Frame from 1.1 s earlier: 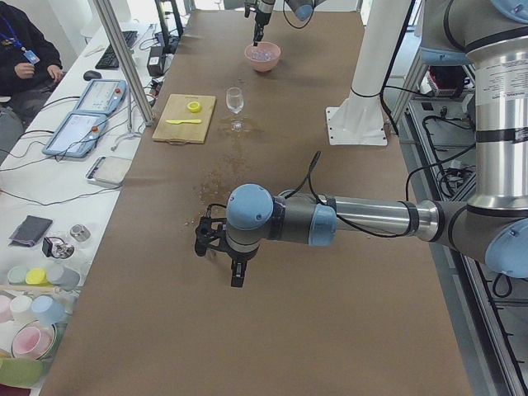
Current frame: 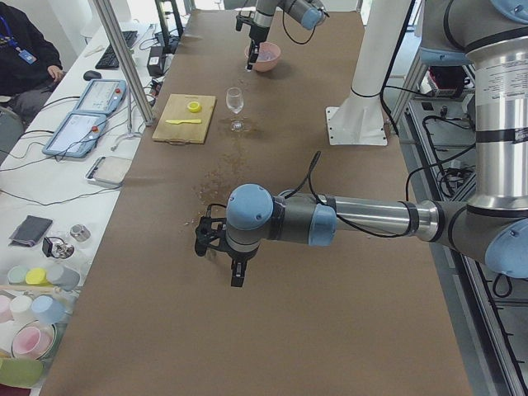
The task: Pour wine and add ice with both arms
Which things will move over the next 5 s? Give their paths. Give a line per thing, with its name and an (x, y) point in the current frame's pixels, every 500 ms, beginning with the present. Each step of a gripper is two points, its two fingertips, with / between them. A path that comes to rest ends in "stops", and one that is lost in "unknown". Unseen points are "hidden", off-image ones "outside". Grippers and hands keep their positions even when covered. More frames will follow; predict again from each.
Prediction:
clear ice cube: (248, 70) (241, 79) (234, 88) (235, 103) stops
robot's left gripper: (237, 279)/(241, 247) (237, 279)/(241, 247) (237, 279)/(241, 247) (237, 279)/(241, 248) (237, 280)/(241, 248) (238, 282)/(240, 250) (237, 289)/(239, 257) (238, 289)/(240, 258) (239, 290)/(241, 258) (239, 290)/(241, 258) (244, 293)/(246, 261)
robot's right gripper: (249, 71)/(249, 69) (236, 84)/(237, 81) (235, 88)/(235, 84) (233, 88)/(234, 82) (232, 85)/(233, 74) (222, 58)/(222, 49) (232, 27)/(229, 20) (257, 16)/(254, 9) (268, 8)/(267, 2) (268, 6)/outside (266, 4)/outside

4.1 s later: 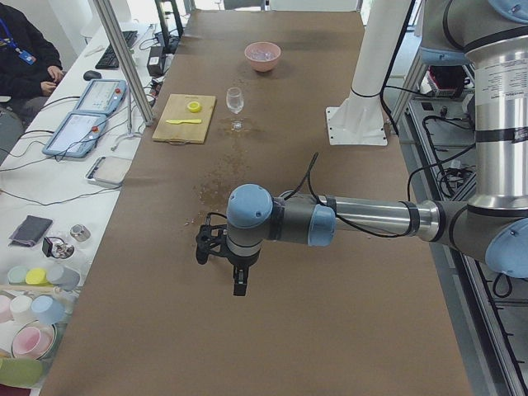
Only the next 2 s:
robot's left gripper: (239, 290)/(241, 258) (239, 290)/(242, 259) (245, 294)/(247, 262) (250, 298)/(250, 266) (253, 305)/(252, 273)

